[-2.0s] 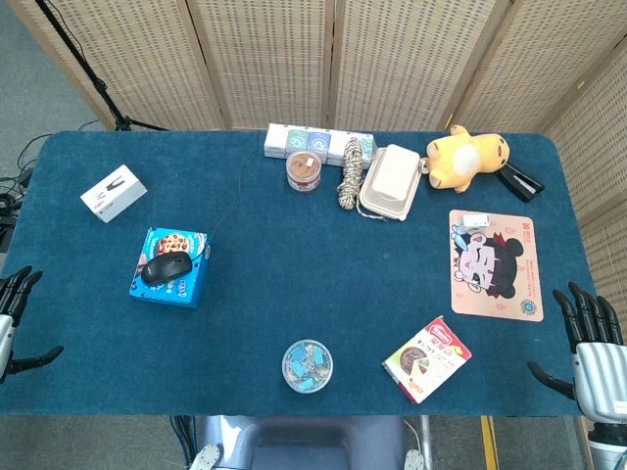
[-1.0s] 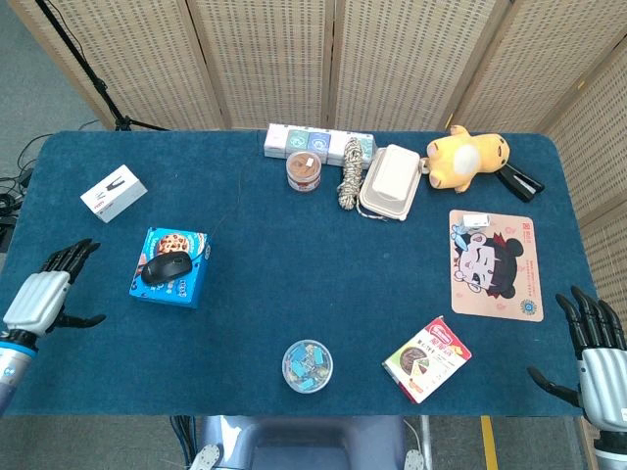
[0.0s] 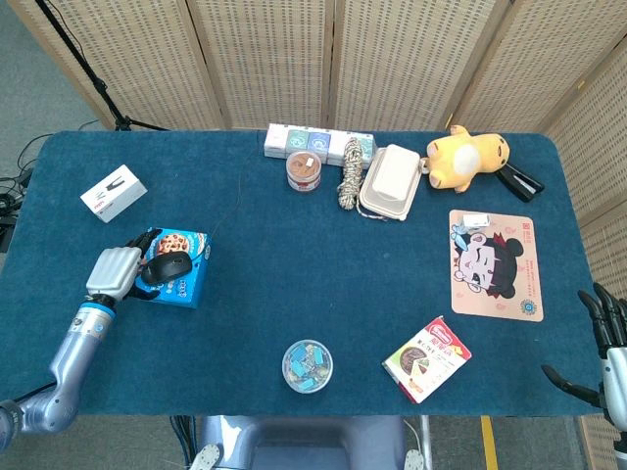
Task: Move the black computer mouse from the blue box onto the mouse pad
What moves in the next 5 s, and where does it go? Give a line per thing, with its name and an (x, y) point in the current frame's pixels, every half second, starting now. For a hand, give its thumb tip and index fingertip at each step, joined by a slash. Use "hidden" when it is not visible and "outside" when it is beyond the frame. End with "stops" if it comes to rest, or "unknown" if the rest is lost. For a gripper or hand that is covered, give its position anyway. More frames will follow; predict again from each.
black computer mouse: (167, 267) (167, 267) (167, 266) (183, 259) (220, 254) (274, 256) (318, 262) (345, 271) stops
left robot hand: (159, 292)/(161, 230) (167, 287)/(170, 238) (167, 284)/(168, 248) (181, 276)/(184, 241) (217, 272)/(221, 235) (269, 273)/(278, 236) (313, 279)/(324, 242) (340, 289)/(350, 252) (337, 303)/(354, 237) (283, 270)/(293, 198) (165, 258)/(158, 182)
right robot hand: (543, 366)/(579, 292) (545, 367)/(582, 292) (542, 368)/(577, 293) (541, 369)/(576, 293) (541, 369)/(577, 293) (544, 367)/(580, 291) (547, 365)/(584, 289) (551, 363)/(589, 288) (545, 365)/(580, 289) (537, 366)/(567, 291) (534, 356)/(562, 285)

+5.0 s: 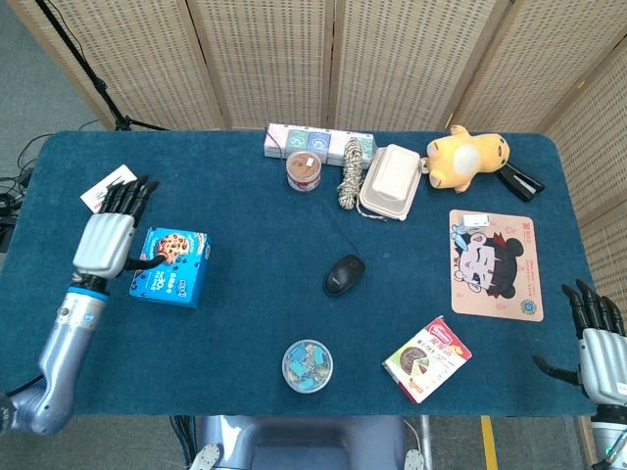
black computer mouse: (344, 275) (344, 275) (344, 275) (344, 275) (344, 275) (350, 273) (380, 264) (380, 261) stops
left robot hand: (165, 258)/(158, 182) (99, 279)/(77, 203) (70, 281)/(35, 203) (68, 273)/(32, 197) (63, 270)/(27, 194) (65, 272)/(30, 195) (73, 277)/(42, 200) stops
right robot hand: (534, 356)/(562, 285) (478, 308)/(496, 236) (379, 268)/(382, 201) (329, 275)/(329, 204) (320, 272)/(304, 210) (333, 279)/(323, 219) (379, 276)/(388, 222) (379, 279)/(394, 221) (374, 280)/(391, 221) (366, 280)/(384, 225) (364, 273)/(376, 238)

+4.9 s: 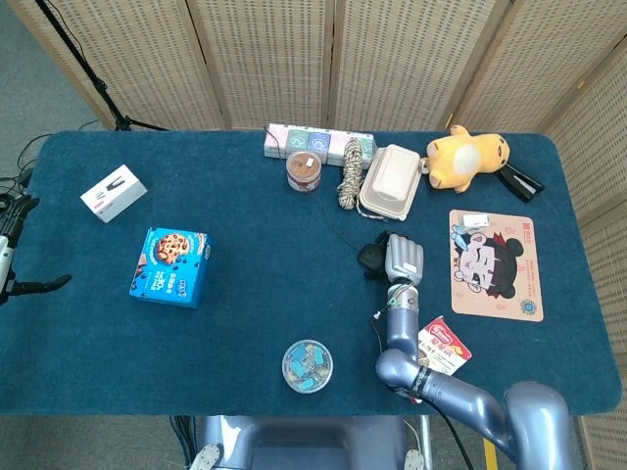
black computer mouse: (380, 260) (374, 256) (406, 232) (480, 237) (506, 255) (497, 258) stops
left robot hand: (71, 276)/(39, 200) (74, 278)/(44, 201) (80, 282)/(56, 205) (88, 285)/(69, 207) (81, 284)/(60, 205) (78, 284)/(57, 205) (78, 283)/(57, 205) (77, 282)/(56, 204) (74, 281)/(52, 203) (77, 285)/(58, 206) (80, 288)/(63, 209)
right robot hand: (364, 274)/(377, 239) (360, 267)/(372, 232) (391, 243)/(409, 209) (458, 244)/(488, 219) (487, 260)/(515, 243) (477, 263)/(506, 243) (477, 268)/(506, 246) (481, 267)/(505, 242) (476, 268)/(506, 241) (457, 262)/(498, 222) (444, 258)/(492, 209)

